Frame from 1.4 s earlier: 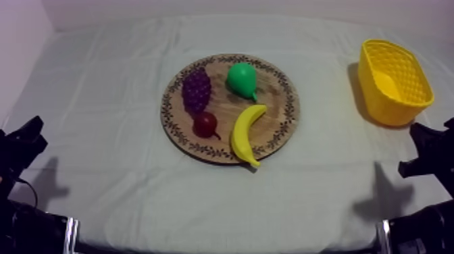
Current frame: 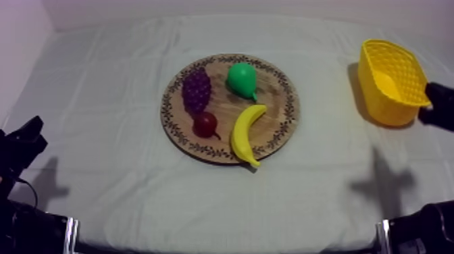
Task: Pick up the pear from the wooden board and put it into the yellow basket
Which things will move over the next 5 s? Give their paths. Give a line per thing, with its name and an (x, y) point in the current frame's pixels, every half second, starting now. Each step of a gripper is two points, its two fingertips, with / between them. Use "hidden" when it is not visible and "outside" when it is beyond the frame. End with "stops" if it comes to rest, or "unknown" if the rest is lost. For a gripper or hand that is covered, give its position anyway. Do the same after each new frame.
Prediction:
green pear: (242, 80) (242, 80) (242, 80) (242, 80) (242, 80) (242, 80) (242, 80) (242, 81) (249, 74) (297, 29) (375, 27)
right gripper: (426, 91)/(431, 84) outside outside outside outside outside (227, 75)/(268, 77) (221, 83)/(260, 88) (232, 74)/(260, 77) (278, 25)/(309, 32) (359, 20)/(388, 33)

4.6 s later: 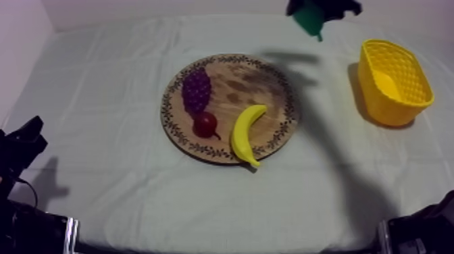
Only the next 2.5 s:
green pear: (309, 18) (392, 30) (412, 59) (378, 79) (387, 80) (387, 80)
right gripper: (289, 13)/(321, 22) (376, 22)/(405, 36) (398, 50)/(424, 65) (406, 45)/(436, 65) outside (435, 105)/(440, 98)

